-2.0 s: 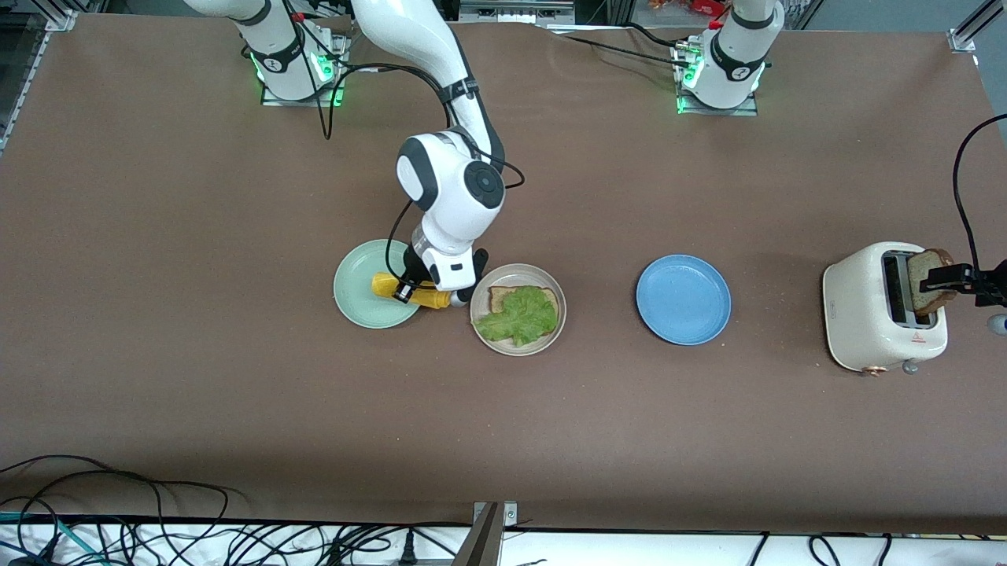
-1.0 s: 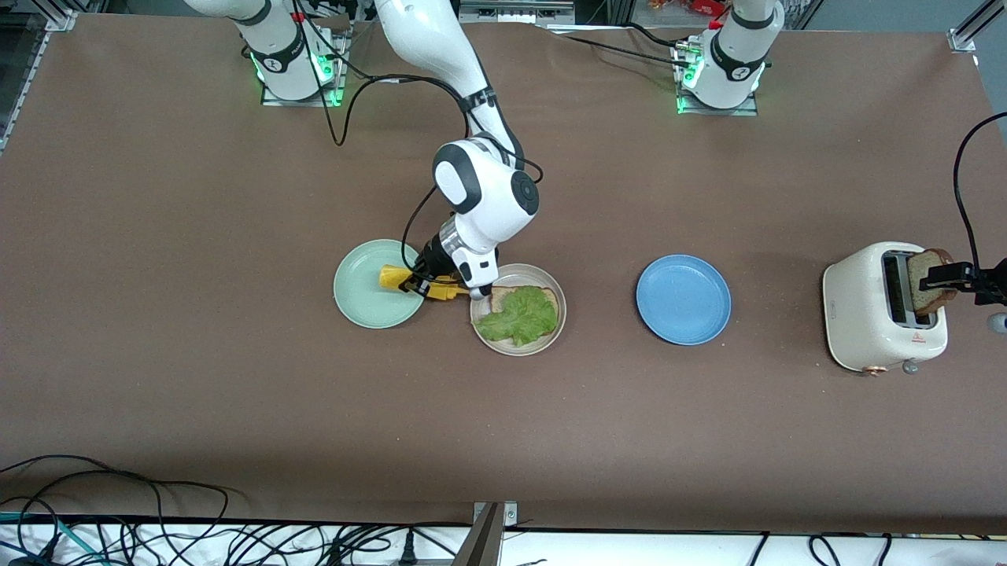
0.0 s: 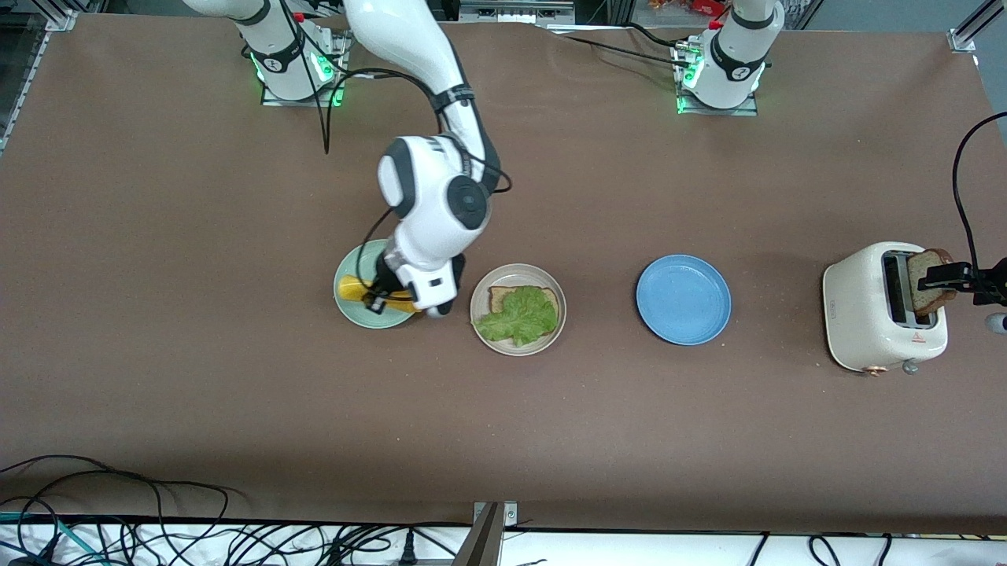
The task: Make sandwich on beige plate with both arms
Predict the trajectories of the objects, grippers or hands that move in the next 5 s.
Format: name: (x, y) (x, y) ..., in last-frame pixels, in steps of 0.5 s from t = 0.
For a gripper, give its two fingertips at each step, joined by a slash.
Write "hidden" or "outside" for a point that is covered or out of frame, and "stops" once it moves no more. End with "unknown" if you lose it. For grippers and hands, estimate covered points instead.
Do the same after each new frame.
yellow mustard bottle: (378, 296) (304, 300) (254, 292) (234, 270) (233, 249) stops
slice of toast: (928, 283) (928, 283) (928, 283) (928, 283) (923, 282) (922, 281) (927, 284) (879, 268) (748, 248) (635, 261) (551, 277)
robot's left gripper: (921, 285)/(972, 298) (920, 285)/(971, 298) (915, 284)/(965, 295) (911, 280)/(956, 289) (919, 280)/(932, 283) (923, 282)/(930, 284) (938, 281)/(944, 282) (895, 264)/(900, 266) (759, 246)/(762, 248) (632, 266)/(635, 268) (559, 277)/(563, 278)
robot's right gripper: (367, 300)/(369, 295) (283, 309)/(286, 303) (235, 301)/(237, 295) (240, 281)/(242, 275) (249, 260)/(250, 255) (249, 257)/(251, 252) (254, 257)/(256, 252) (251, 261)/(256, 244) (231, 263)/(242, 233) (188, 271)/(198, 237) (146, 285)/(157, 246)

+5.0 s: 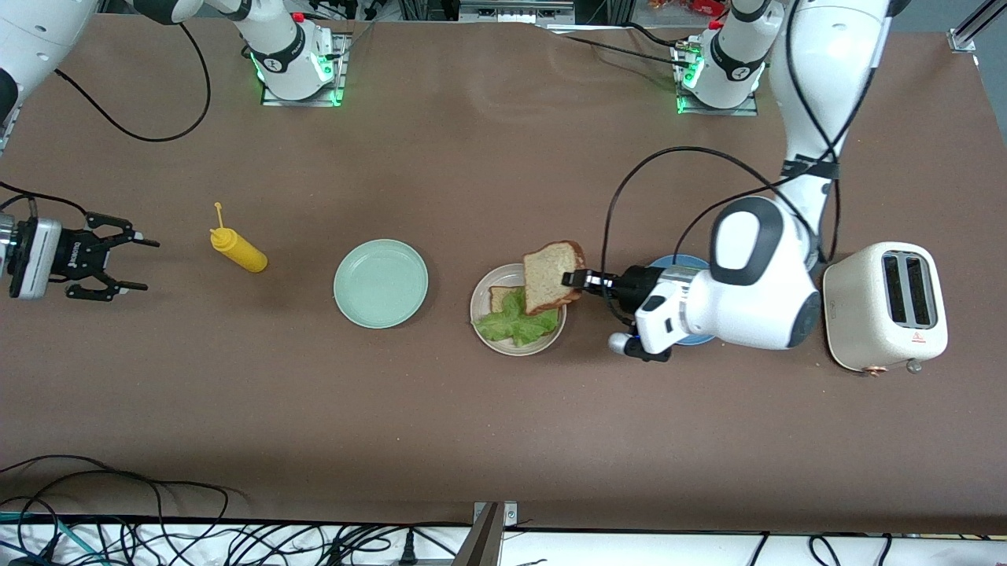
slice of toast: (552, 277) (519, 285) (498, 290) (500, 298) stops
robot's left gripper: (562, 277)/(565, 278) (527, 283)/(530, 284) (503, 285)/(507, 286) (508, 296)/(513, 296) (520, 308)/(547, 309) (554, 320)/(588, 321) (557, 319)/(591, 321) (580, 333)/(613, 333) (645, 343)/(683, 344) (710, 335)/(756, 338) (754, 320)/(805, 323)
robot's right gripper: (147, 285)/(158, 245) (116, 296)/(136, 253) (83, 292)/(120, 261) (77, 273)/(123, 259) (56, 259)/(112, 253) (53, 251)/(115, 251) (84, 223)/(141, 227) (91, 218)/(147, 224) stops

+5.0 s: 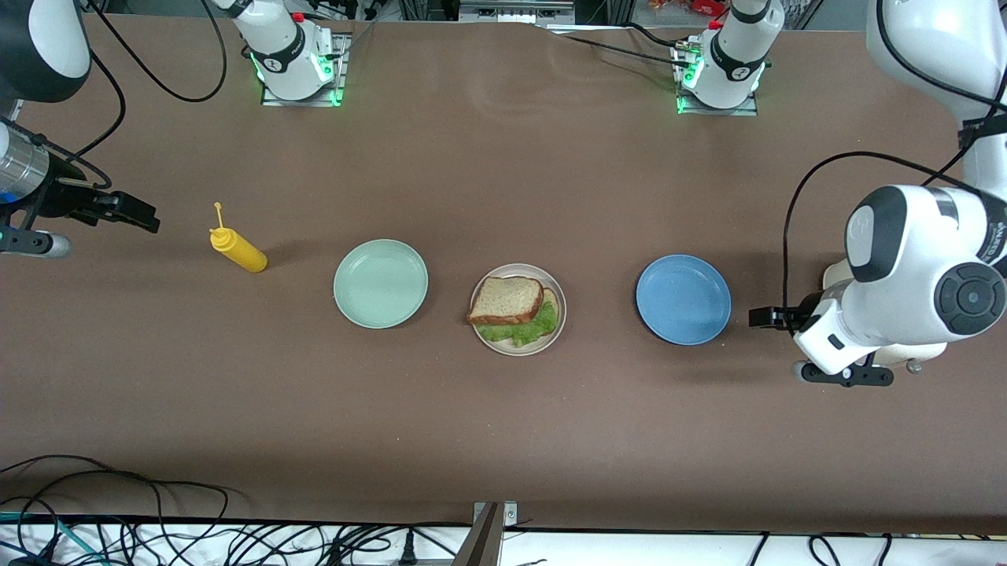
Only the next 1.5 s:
robot's left gripper: (753, 321)/(803, 324) (773, 290)/(827, 295) (809, 239)/(870, 244) (832, 208)/(896, 212)

